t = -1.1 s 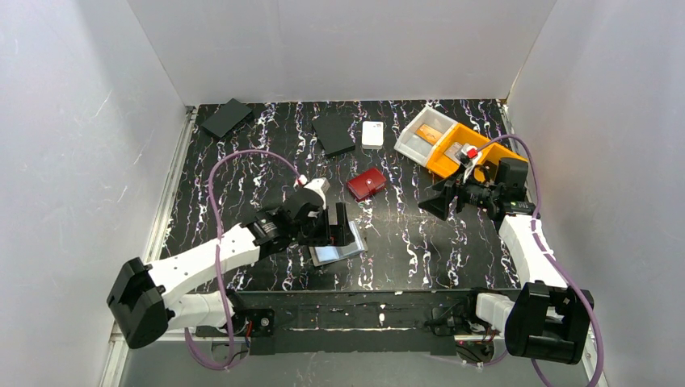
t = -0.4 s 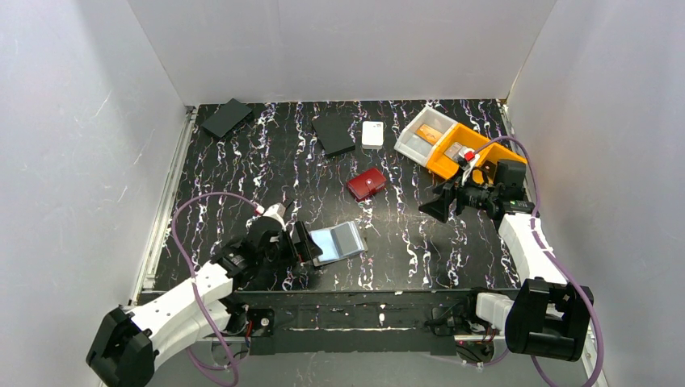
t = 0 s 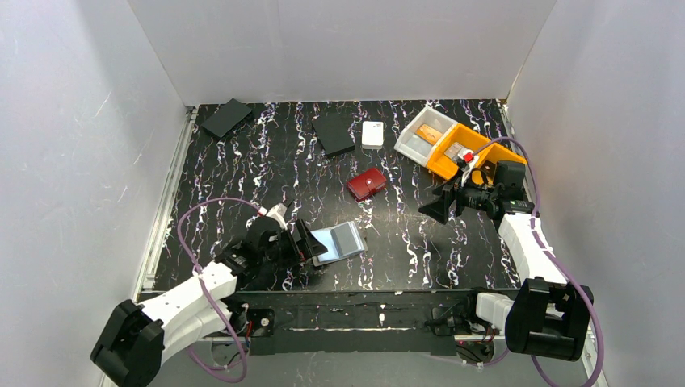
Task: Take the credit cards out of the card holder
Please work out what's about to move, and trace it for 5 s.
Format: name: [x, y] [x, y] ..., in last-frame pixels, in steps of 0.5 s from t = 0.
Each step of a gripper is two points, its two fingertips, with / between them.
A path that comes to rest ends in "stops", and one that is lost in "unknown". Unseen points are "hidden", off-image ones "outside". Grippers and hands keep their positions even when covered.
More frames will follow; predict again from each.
robot's left gripper: [306, 258]/[326, 249] [301, 252]/[323, 243] [275, 204]/[285, 188] [256, 180]/[268, 165] [256, 186]/[270, 171] [257, 187]/[272, 173] [258, 187]/[273, 174] [261, 189]/[275, 177] [264, 191]/[278, 180] stops
robot's right gripper: [419, 207]/[432, 191] [419, 209]/[432, 193] [439, 175]/[459, 165] [461, 142]/[491, 135] [471, 130]/[504, 130] [473, 130]/[507, 131] [475, 128]/[509, 130] [471, 131]/[504, 133] [468, 131]/[499, 132] stops

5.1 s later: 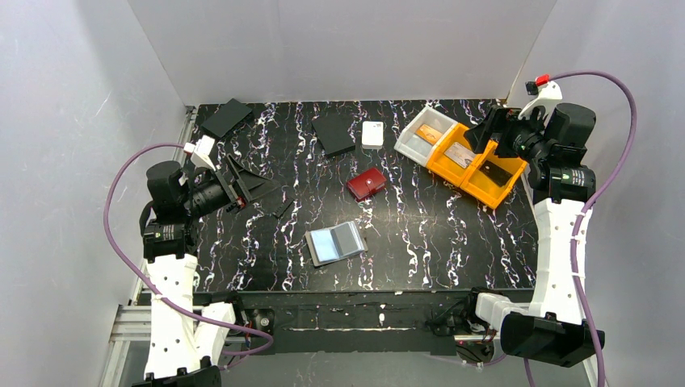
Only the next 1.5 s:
robot's left gripper: [266, 192]/[279, 182] [266, 193]/[280, 183] [270, 194]/[283, 185] [286, 201]/[300, 196]

